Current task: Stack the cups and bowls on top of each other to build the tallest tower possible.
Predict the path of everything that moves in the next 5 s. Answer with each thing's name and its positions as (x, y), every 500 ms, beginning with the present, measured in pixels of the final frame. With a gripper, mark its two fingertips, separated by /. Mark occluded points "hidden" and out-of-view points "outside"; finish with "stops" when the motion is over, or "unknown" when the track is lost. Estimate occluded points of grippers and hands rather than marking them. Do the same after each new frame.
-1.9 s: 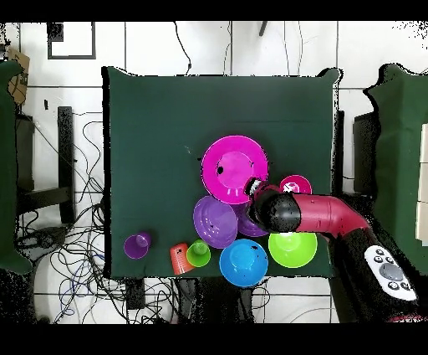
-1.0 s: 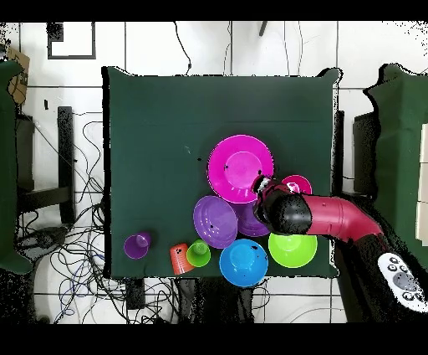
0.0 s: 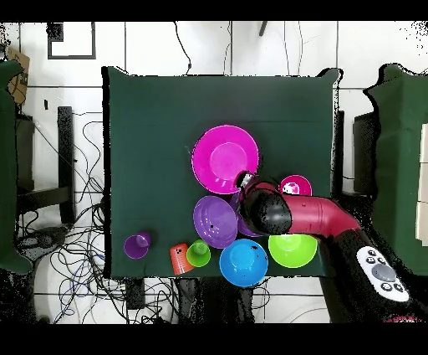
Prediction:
large magenta bowl: (225, 159) (224, 158) (231, 170) (233, 176) (230, 176) (223, 170) (224, 169) (230, 171) (234, 171) stops
gripper: (252, 175)/(252, 175) (247, 178)/(247, 178) (254, 191)/(254, 191) (256, 203)/(256, 203) (251, 196)/(251, 196) (246, 185)/(246, 185) (249, 185)/(249, 185) (257, 187)/(257, 187) (259, 186)/(259, 186) stops

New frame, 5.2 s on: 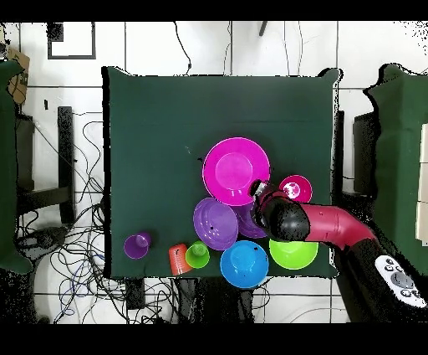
large magenta bowl: (236, 171) (238, 171) (239, 171) (240, 171) (246, 170) (253, 169) (257, 168) (255, 167) (252, 166) (248, 165) (246, 164)
gripper: (263, 184)/(263, 184) (266, 182)/(266, 182) (266, 182)/(266, 182) (267, 184)/(267, 184) (275, 185)/(275, 185) (282, 184)/(282, 184) (282, 183)/(282, 183) (281, 183)/(281, 183) (276, 183)/(276, 183) (272, 182)/(272, 182) (270, 184)/(270, 184)

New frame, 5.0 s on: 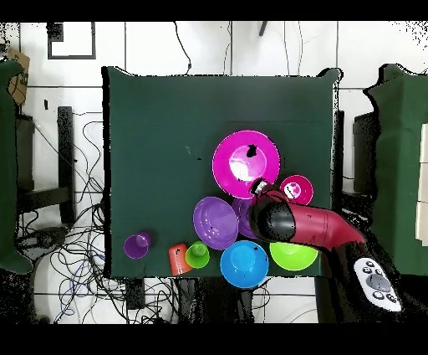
large magenta bowl: (246, 164) (249, 169) (252, 174) (250, 176) (242, 175) (231, 173) (242, 172) (277, 164) (281, 163) (271, 159) (266, 169)
small blue bowl: hidden hidden (236, 165) (235, 165) hidden hidden hidden (243, 156) (232, 139) (228, 141) (226, 140)
shallow purple bowl: (257, 212) (257, 212) (259, 212) (259, 211) (261, 210) (263, 208) (265, 210) (272, 215) stops
lime green bowl: (294, 247) (294, 247) (294, 247) (294, 247) (294, 247) (294, 247) (295, 250) (298, 258) stops
small pink-red bowl: (296, 191) (296, 191) (296, 191) (297, 191) (298, 190) (300, 189) (302, 189) (311, 191) (320, 198) stops
gripper: (270, 184)/(270, 184) (269, 192)/(269, 192) (270, 199)/(270, 199) (265, 201)/(265, 201) (257, 198)/(257, 198) (248, 196)/(248, 196) (270, 187)/(270, 187) (303, 189)/(303, 189) (287, 186)/(287, 186) (281, 184)/(281, 184) (282, 188)/(282, 188)

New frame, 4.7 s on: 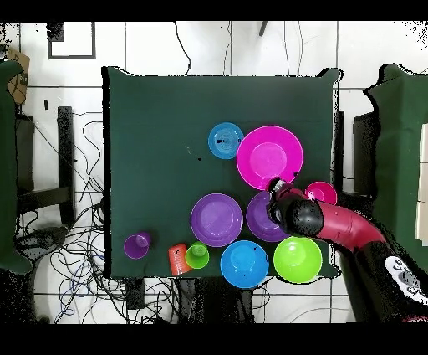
large magenta bowl: (270, 158) (263, 176) (260, 184) (256, 174) (245, 163) (239, 156) (239, 152) (233, 152) (225, 133) (225, 113) (221, 116)
small blue bowl: (226, 141) (226, 139) (227, 139) (227, 139) (225, 136) (220, 128) (217, 124) (217, 123) hidden hidden hidden
gripper: (281, 184)/(281, 184) (284, 195)/(284, 195) (287, 205)/(287, 205) (279, 196)/(279, 196) (267, 184)/(267, 184) (262, 175)/(262, 175) (258, 173)/(258, 173) (255, 187)/(255, 187) (247, 161)/(247, 161) (246, 135)/(246, 135) (239, 142)/(239, 142)

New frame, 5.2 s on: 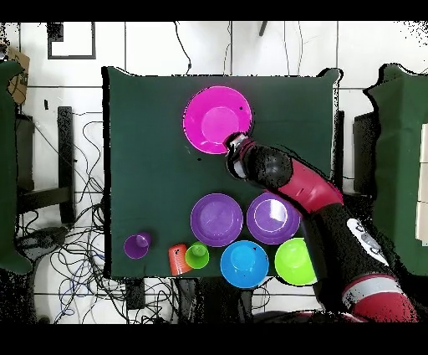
large magenta bowl: (217, 120) (218, 121) (223, 125) (233, 127) (239, 128) (235, 122) (225, 117) (212, 119) (208, 120) (213, 127) (220, 132)
gripper: (235, 144)/(235, 144) (237, 146)/(237, 146) (245, 148)/(245, 148) (257, 149)/(257, 149) (260, 149)/(260, 149) (253, 145)/(253, 145) (239, 143)/(239, 143) (224, 147)/(224, 147) (228, 144)/(228, 144) (236, 148)/(236, 148) (242, 153)/(242, 153)

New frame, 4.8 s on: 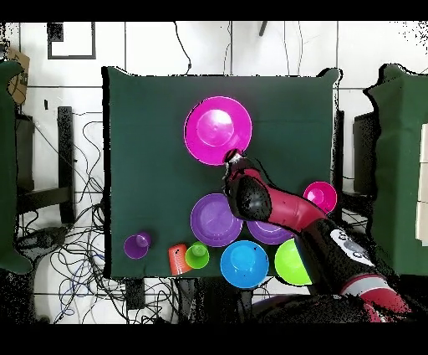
large magenta bowl: (218, 131) (224, 135) (220, 133) (217, 131) (217, 129) (219, 126) (218, 124) (214, 122) (210, 119) (209, 114) (215, 108)
gripper: (239, 150)/(239, 150) (245, 154)/(245, 154) (239, 157)/(239, 157) (232, 157)/(232, 157) (237, 152)/(237, 152) (242, 146)/(242, 146) (243, 144)/(243, 144) (235, 146)/(235, 146) (229, 142)/(229, 142) (233, 133)/(233, 133) (240, 126)/(240, 126)

